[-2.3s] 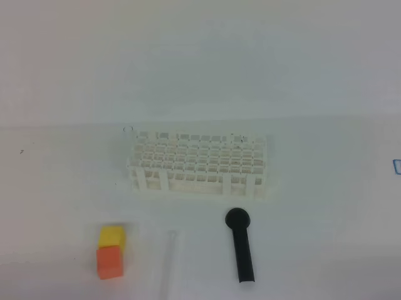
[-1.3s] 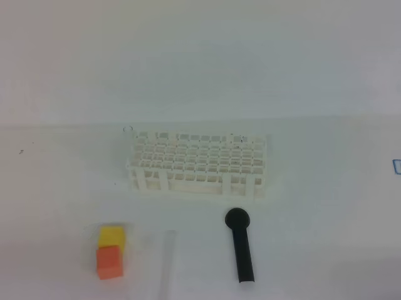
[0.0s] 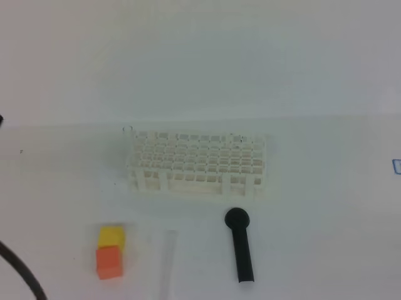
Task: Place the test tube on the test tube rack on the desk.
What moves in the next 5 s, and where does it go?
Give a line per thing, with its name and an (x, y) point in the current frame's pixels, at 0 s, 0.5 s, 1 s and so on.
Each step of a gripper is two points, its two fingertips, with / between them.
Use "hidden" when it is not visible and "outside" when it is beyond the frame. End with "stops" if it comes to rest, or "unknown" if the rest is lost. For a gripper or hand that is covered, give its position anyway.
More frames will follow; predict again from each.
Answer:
left gripper: (1, 116)/(2, 119) (15, 101)/(24, 112) (58, 109)/(65, 120) (86, 109)/(91, 121) (96, 109)/(101, 122) (81, 53)/(90, 66) (115, 139)/(120, 153) (152, 239)/(155, 255) (149, 272)/(165, 280) (140, 299)/(169, 298) (146, 299)/(165, 299)

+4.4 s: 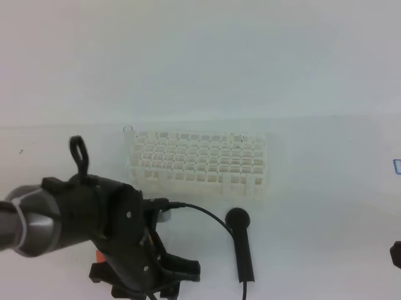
clear glass test tube: (168, 267) hidden hidden (217, 99) (223, 135) (235, 185) (253, 192) (272, 171) (279, 165) (280, 164) (264, 182)
left gripper: (139, 299)/(170, 298) (145, 299)/(166, 299) (155, 279)/(168, 280) (185, 176)/(203, 185) (205, 171)/(222, 184) (219, 222)/(233, 237) (237, 230)/(253, 247) (257, 214)/(272, 233) (248, 206)/(284, 235) (193, 211)/(230, 256) (130, 223)/(154, 275)
right gripper: (392, 253)/(396, 244) (392, 253)/(396, 244) (391, 250)/(396, 241) (391, 235)/(395, 226) (369, 228)/(374, 217) (336, 220)/(341, 204) (305, 188)/(316, 163) (263, 165)/(279, 132) (259, 152)/(270, 128) (259, 156)/(270, 135) (241, 182)/(249, 162)

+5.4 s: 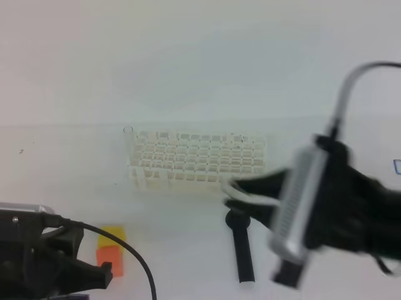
clear glass test tube: (252, 196) (243, 163) (234, 131) (213, 116) (184, 114) (155, 112) (143, 116) (141, 125) hidden hidden hidden
left gripper: (80, 233)/(94, 291) (80, 240)/(97, 286) (81, 247)/(99, 282) stops
right gripper: (227, 203)/(233, 184) (221, 166)/(229, 148) (216, 128)/(224, 113) (197, 110)/(206, 97) (169, 105)/(179, 94) (141, 100)/(152, 91) (130, 103)/(141, 95) (129, 113)/(139, 104) (127, 117)/(140, 108) (125, 121)/(142, 109) (122, 125)/(143, 110)

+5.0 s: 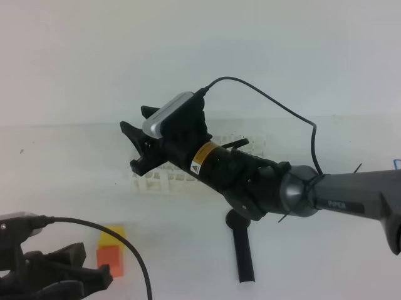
left gripper: (81, 250)/(100, 280) (81, 250)/(100, 280) (81, 250)/(100, 280) (81, 250)/(100, 279) (81, 250)/(100, 278) (81, 250)/(100, 277) (82, 250)/(100, 276) (82, 250)/(100, 276) (82, 250)/(100, 276) (82, 250)/(100, 276) (68, 238)/(85, 264)
right gripper: (122, 125)/(143, 110) (146, 110)/(168, 94) (252, 82)/(280, 68) outside outside outside outside outside outside outside outside

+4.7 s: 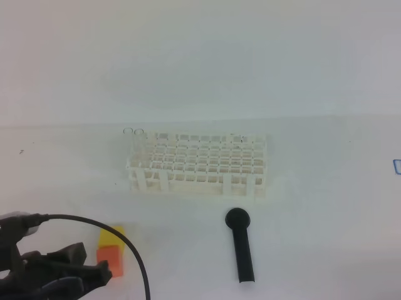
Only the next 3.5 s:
left gripper: (81, 250)/(100, 277) (60, 231)/(75, 255) outside outside outside outside outside outside

